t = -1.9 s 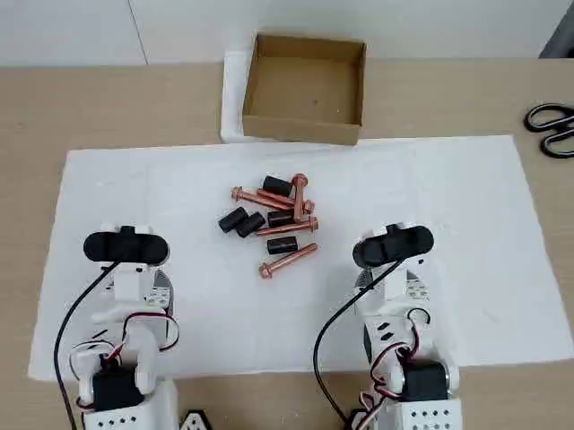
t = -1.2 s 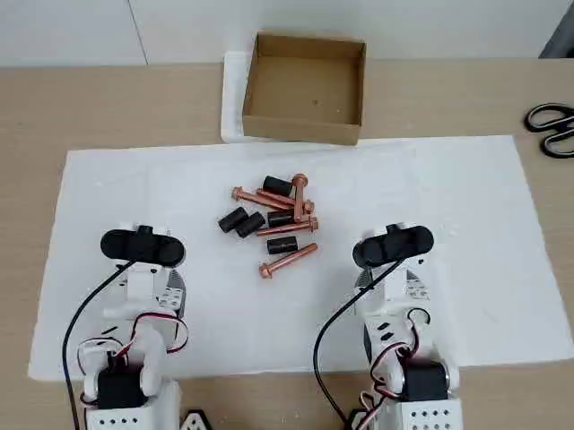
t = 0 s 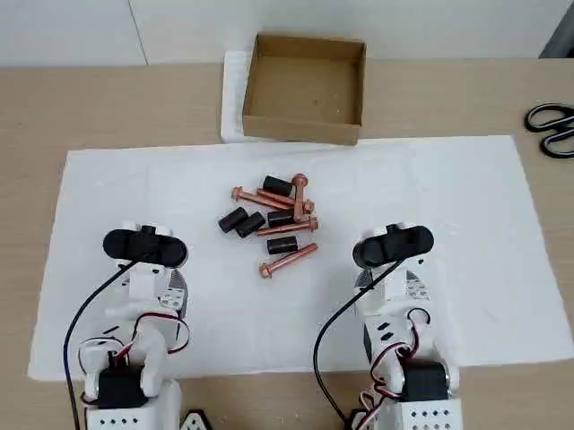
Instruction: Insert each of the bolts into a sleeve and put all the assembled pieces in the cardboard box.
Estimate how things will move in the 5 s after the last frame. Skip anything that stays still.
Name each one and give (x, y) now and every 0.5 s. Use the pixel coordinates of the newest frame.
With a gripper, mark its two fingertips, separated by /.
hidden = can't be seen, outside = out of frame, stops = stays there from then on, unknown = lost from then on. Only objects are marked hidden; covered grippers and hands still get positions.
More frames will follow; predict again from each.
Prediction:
left gripper: (172, 268)/(161, 266) (172, 268)/(161, 266) (172, 268)/(161, 266) (172, 268)/(161, 266) (172, 268)/(161, 266) (161, 259)/(150, 258) (132, 239)/(120, 239) (123, 228)/(110, 229) (126, 223)/(114, 225) (129, 219)/(117, 221) (131, 220)/(119, 223)
right gripper: (368, 268)/(378, 265) (368, 268)/(378, 265) (368, 268)/(378, 265) (368, 268)/(378, 265) (368, 268)/(378, 265) (391, 253)/(408, 252) (450, 215)/(482, 218) (436, 204)/(474, 206) (374, 210)/(410, 206) (312, 216)/(346, 207) (289, 208)/(322, 197)

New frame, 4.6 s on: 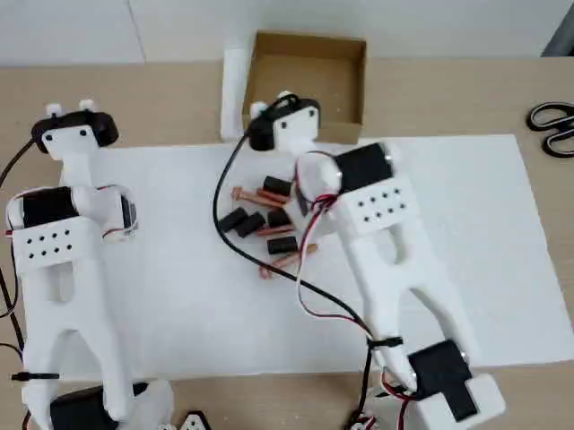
left gripper: (129, 218)/(117, 220) (131, 221)/(119, 224) (133, 224)/(121, 227) (132, 224)/(121, 227) (132, 227)/(120, 230) (133, 230)/(121, 232) (133, 230)/(121, 233) (133, 231)/(122, 234) (135, 233)/(123, 236) stops
right gripper: (300, 218)/(333, 207) (287, 206)/(319, 194) (274, 194)/(305, 181) (285, 179)/(318, 175) (279, 188)/(309, 190) (256, 204)/(284, 211) (237, 218)/(264, 227) (236, 223)/(263, 234) (242, 219)/(264, 229) (249, 213)/(265, 222) (252, 206)/(268, 214)

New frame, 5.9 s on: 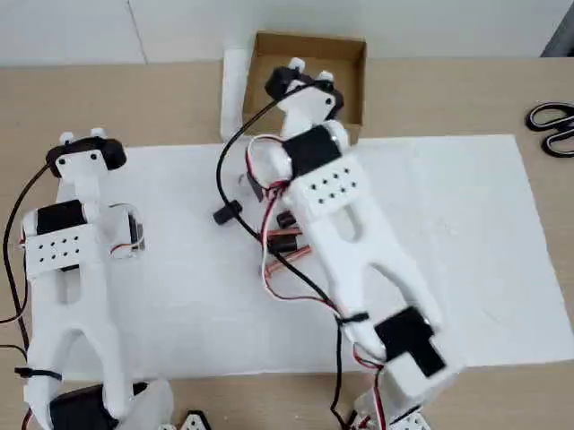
black cylindrical sleeve: hidden hidden hidden hidden hidden (363, 253) (363, 253) (370, 247) (388, 231) (409, 228) (419, 235)
left gripper: (136, 236)/(125, 239) (136, 236)/(125, 239) (138, 242)/(126, 245) (139, 243)/(127, 246) (140, 245)/(128, 248) (141, 246)/(129, 249) (141, 245)/(129, 248) (142, 242)/(131, 245) (146, 236)/(134, 238) (165, 232)/(154, 232) (209, 222)/(198, 219)
right gripper: (257, 192)/(274, 200) (341, 198)/(360, 203) (335, 240)/(353, 239) (341, 246)/(360, 244) (348, 251)/(367, 249) (353, 255)/(372, 253) (353, 255)/(372, 253) (360, 249)/(379, 247) (377, 233)/(397, 231) (398, 228)/(418, 228) (408, 234)/(429, 236)

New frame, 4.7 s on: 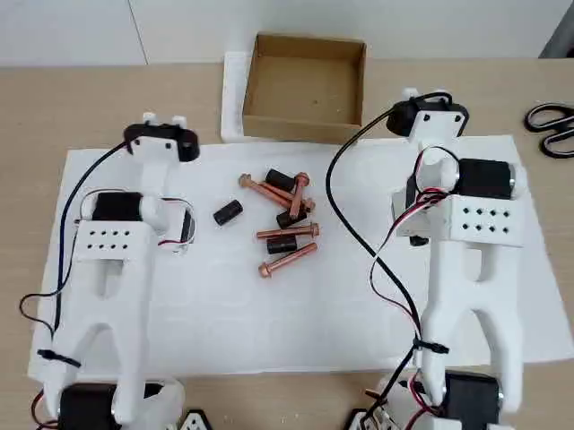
black cylindrical sleeve: (419, 233) (419, 237) (419, 237) (419, 237) (419, 237) (419, 237) (419, 237) (419, 237) (419, 237) (421, 234) (429, 220)
copper bolt: (265, 192) (265, 192) (265, 192) (265, 192) (265, 192) (265, 191) (265, 189) (264, 187) (262, 180) (251, 155) (239, 154)
left gripper: (183, 232)/(171, 230) (227, 216)/(215, 212) (248, 196)/(230, 196) (267, 188)/(240, 194) (268, 182)/(245, 197) (266, 183)/(250, 195) (266, 181)/(251, 191) (265, 178)/(253, 187) (264, 171)/(253, 177) (256, 147)/(244, 151) (245, 144)/(232, 146)
right gripper: (408, 233)/(429, 235) (408, 235)/(429, 237) (408, 236)/(429, 237) (408, 236)/(429, 237) (408, 236)/(429, 237) (408, 236)/(429, 237) (408, 236)/(429, 237) (408, 236)/(429, 237) (408, 236)/(429, 237) (409, 232)/(431, 233) (412, 223)/(438, 220)

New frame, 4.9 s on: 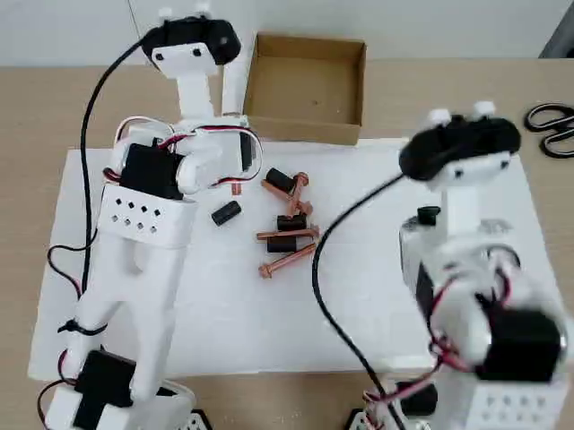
black cylindrical sleeve: (429, 220) hidden hidden (353, 239) (345, 234) (331, 225) (326, 223) stops
copper bolt: (234, 153) (257, 159) (276, 142) (296, 125) (306, 132) (311, 155) (316, 166) (321, 170) (322, 175) (321, 182) (321, 191)
left gripper: (240, 143)/(227, 145) (264, 148)/(250, 148) (286, 128)/(269, 127) (308, 108)/(288, 105) (320, 113)/(299, 111) (324, 137)/(304, 134) (329, 149)/(310, 146) (333, 155)/(315, 151) (334, 161)/(316, 158) (332, 169)/(314, 165) (331, 178)/(313, 174)
right gripper: (414, 219)/(441, 217) (401, 239)/(425, 234) (375, 237)/(400, 232) (350, 235)/(374, 229) (332, 230)/(354, 221) (319, 225)/(337, 209) (314, 224)/(331, 206) stops

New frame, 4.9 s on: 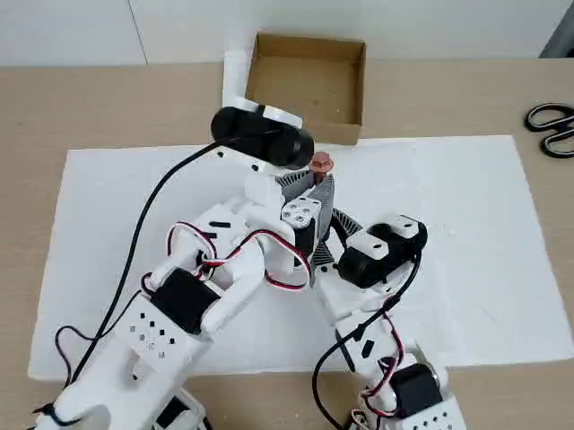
black cylindrical sleeve: (326, 227) hidden hidden (324, 220) (337, 219) (353, 217) (366, 193) (366, 99) (356, 86) (347, 75) hidden
copper bolt: (320, 188) (323, 201) (324, 206) (324, 212) (337, 215) (353, 215) (366, 193) (366, 99) (356, 86) (347, 75) hidden
left gripper: (331, 176)/(313, 171) (332, 190)/(315, 185) (332, 195)/(315, 190) (331, 202)/(307, 191) (272, 201)/(245, 194) (197, 197)/(170, 196) (139, 198)/(112, 201) (141, 214)/(119, 217) (142, 225)/(121, 227) (143, 233)/(123, 236) (143, 233)/(123, 236)
right gripper: (315, 228)/(332, 209) (315, 228)/(332, 209) (315, 228)/(332, 209) (315, 227)/(333, 208) (327, 219)/(347, 206) (341, 211)/(364, 203) (353, 181)/(378, 178) (352, 88)/(377, 86) (343, 80)/(365, 78) (335, 74)/(356, 71) (334, 75)/(363, 70)

